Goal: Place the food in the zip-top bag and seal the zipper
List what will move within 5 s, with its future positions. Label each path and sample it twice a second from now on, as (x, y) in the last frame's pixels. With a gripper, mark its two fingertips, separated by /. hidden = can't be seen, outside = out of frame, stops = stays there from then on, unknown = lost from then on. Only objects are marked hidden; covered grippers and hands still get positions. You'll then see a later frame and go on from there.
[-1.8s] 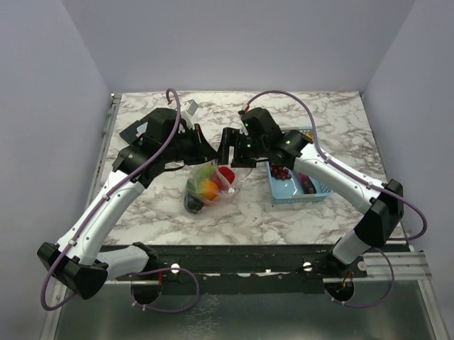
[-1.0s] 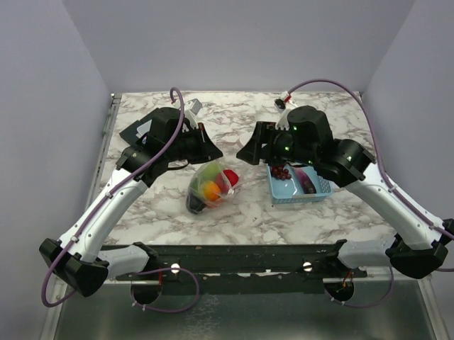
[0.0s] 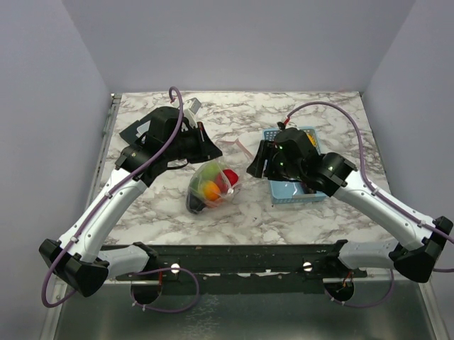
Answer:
clear zip-top bag: (215, 180) (215, 179) (228, 164) (228, 165) (225, 180) (230, 167) (230, 172) (229, 170) (227, 171) (219, 178) (216, 178)
red tomato: (228, 179) (226, 179) (240, 166) (237, 166) (237, 176) (241, 167) (245, 169) (244, 169) (238, 170) (228, 177) (225, 181)
green fruit: (209, 175) (208, 174) (224, 162) (223, 164) (220, 173) (229, 167) (231, 169) (230, 168) (223, 169) (210, 175) (208, 177)
orange fruit: (210, 191) (209, 191) (222, 184) (219, 185) (214, 194) (221, 187) (223, 190) (221, 189) (217, 190) (203, 194) (199, 194)
red-orange vegetable: (216, 198) (216, 198) (234, 189) (235, 190) (227, 196) (239, 192) (240, 191) (239, 191) (234, 193) (220, 200) (214, 203)
dark avocado: (196, 203) (196, 202) (220, 200) (225, 202) (214, 208) (229, 204) (231, 205) (230, 205) (223, 205) (205, 210) (198, 210)
robot's left gripper: (222, 152)/(222, 152) (221, 152)/(221, 152) (215, 144)/(215, 144) (202, 142)/(202, 142) (206, 166)/(206, 166) (206, 152)/(206, 152) (207, 159)/(207, 159) (207, 158)/(207, 158) stops
robot's right gripper: (249, 169)/(263, 172) (243, 169)/(250, 170) (244, 149)/(244, 149) (254, 141)/(254, 141) (250, 173)/(250, 173) (252, 156)/(252, 156) (251, 161)/(251, 161) (265, 140)/(276, 139) (293, 141)/(309, 142) (296, 157)/(314, 161) (283, 153)/(301, 160)

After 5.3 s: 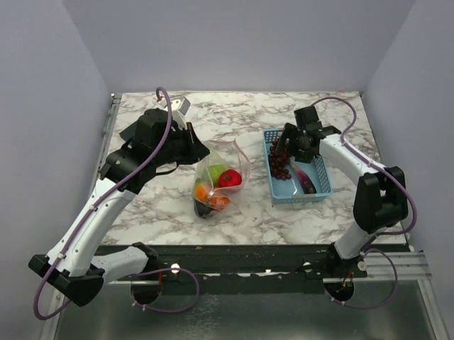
bunch of red grapes: (279, 159) (278, 159) (278, 156) (283, 147) (281, 135) (264, 130) (245, 128) (236, 149) (234, 168) (228, 172) (224, 177)
green fruit: (216, 175) (213, 175) (212, 175) (212, 175) (212, 175) (212, 175) (212, 175) (212, 176) (211, 176) (208, 177) (204, 178)
robot's right gripper: (278, 152)/(296, 159) (275, 159)/(287, 164) (280, 158)/(281, 158) (288, 146)/(289, 146) (293, 135)/(294, 135) (284, 120)/(284, 120) (256, 133)/(256, 133) (240, 155)/(240, 155) (244, 173)/(244, 173) (234, 174)/(235, 174) (228, 179)/(229, 179)

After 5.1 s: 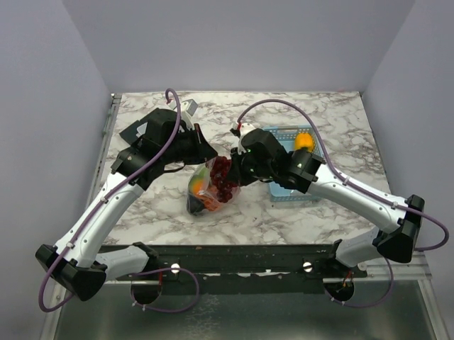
clear zip-top bag: (214, 180) (215, 180) (215, 181) (215, 182) (215, 182) (228, 175) (225, 177) stops
red tomato: (227, 184) (228, 184) (228, 184) (228, 184) (228, 184) (243, 181) (238, 180) stops
green fruit: (203, 178) (203, 178) (203, 178) (203, 178) (203, 178) (227, 175) (225, 173) (221, 175) stops
orange fruit: (199, 187) (199, 188) (199, 188) (199, 188) (199, 188) (217, 191) (209, 192) (205, 192) stops
red-orange vegetable: (211, 203) (212, 203) (212, 203) (212, 203) (212, 203) (234, 203) (225, 203) (221, 204) stops
dark avocado: (196, 205) (196, 205) (196, 205) (196, 205) (196, 205) (221, 209) (212, 208) (206, 207) stops
robot's left gripper: (217, 153)/(217, 153) (217, 153)/(217, 153) (217, 153)/(217, 153) (217, 154)/(217, 154) (216, 155)/(216, 155) (214, 154)/(214, 154) (208, 156)/(208, 156) (209, 160)/(209, 160) stops
robot's right gripper: (229, 176)/(229, 176) (218, 162)/(234, 159) (232, 159)/(248, 156) (241, 182)/(256, 182) (240, 181)/(246, 181) (243, 165)/(243, 165) (252, 167)/(252, 167) (255, 158)/(266, 157) (291, 149)/(306, 151) (301, 172)/(316, 176) (297, 175)/(314, 180)

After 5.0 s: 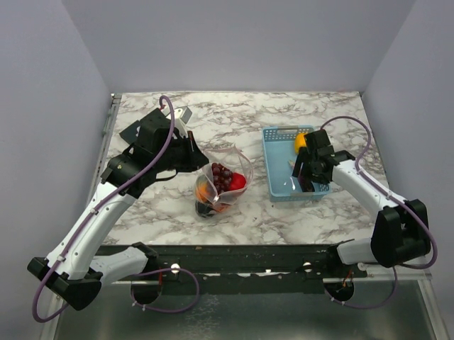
clear zip-top bag: (223, 179) (223, 179) (224, 181) (224, 181) (225, 180) (225, 179) (225, 179) (225, 180) (226, 187) (228, 194) (228, 194)
bunch of red grapes: (222, 181) (223, 181) (224, 182) (225, 182) (226, 182) (226, 181) (226, 181) (226, 181) (230, 187) (231, 198) (231, 198)
purple eggplant: (302, 177) (302, 177) (298, 176) (295, 162) (291, 139) (270, 138) (259, 161) (253, 179) (256, 185) (255, 194) (248, 192)
red tomato: (236, 183) (236, 183) (237, 184) (237, 184) (239, 185) (238, 185) (238, 185) (238, 186) (242, 188) (244, 194) (244, 194)
green fruit: (220, 177) (221, 177) (218, 179) (218, 179) (216, 181) (216, 181) (216, 181) (216, 181) (215, 184) (216, 189) (216, 189)
orange fruit: (204, 191) (205, 191) (206, 192) (206, 192) (206, 192) (206, 191) (206, 191) (206, 191) (210, 194) (216, 199) (214, 198)
robot's left gripper: (208, 160)/(208, 160) (209, 159)/(209, 159) (209, 161)/(209, 161) (210, 161)/(210, 161) (212, 160)/(212, 160) (215, 155)/(215, 155) (218, 152)/(218, 152) (219, 153)/(219, 153) (232, 164)/(232, 164) (240, 174)/(240, 174) (239, 173)/(239, 173)
robot's right gripper: (297, 175)/(314, 180) (296, 179)/(316, 183) (295, 183)/(306, 185) (294, 169)/(303, 171) (289, 145)/(298, 146) (270, 146)/(279, 144) (261, 171)/(269, 165) (260, 186)/(268, 179) (263, 190)/(271, 183) (260, 200)/(268, 194) (244, 198)/(260, 188)

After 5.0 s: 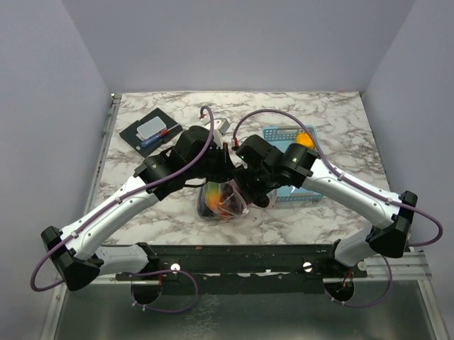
purple eggplant: (248, 192) (247, 191) (247, 190) (246, 188) (245, 186) (244, 184) (239, 183) (235, 182) stops
green fruit: (216, 189) (216, 189) (216, 189) (215, 189) (215, 188) (214, 187) (213, 186) (210, 184) stops
dark avocado: (206, 207) (206, 207) (206, 207) (205, 207) (205, 206) (204, 206) (204, 206) (202, 204) (201, 201) stops
robot's right gripper: (244, 198)/(260, 188) (254, 190)/(273, 182) (257, 198)/(273, 195) (252, 196)/(267, 193) (257, 198)/(264, 197) (254, 188)/(263, 186) (245, 189)/(253, 186) (239, 185)/(248, 183) (240, 184)/(250, 182) (242, 186)/(251, 185) (239, 182)/(256, 179)

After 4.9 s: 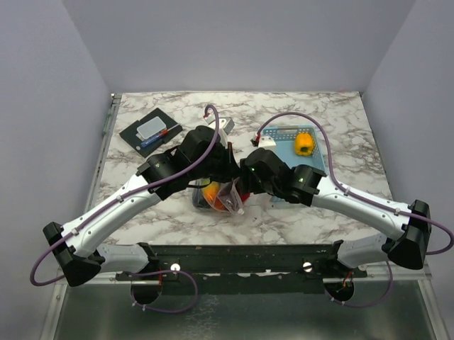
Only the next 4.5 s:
robot's right gripper: (239, 183)/(254, 180) (242, 180)/(259, 178) (245, 195)/(260, 193) (241, 199)/(254, 197) (240, 202)/(249, 200) (237, 189)/(245, 188) (231, 189)/(243, 188) (233, 184)/(250, 182) (259, 177)/(277, 176) (272, 166)/(292, 164)

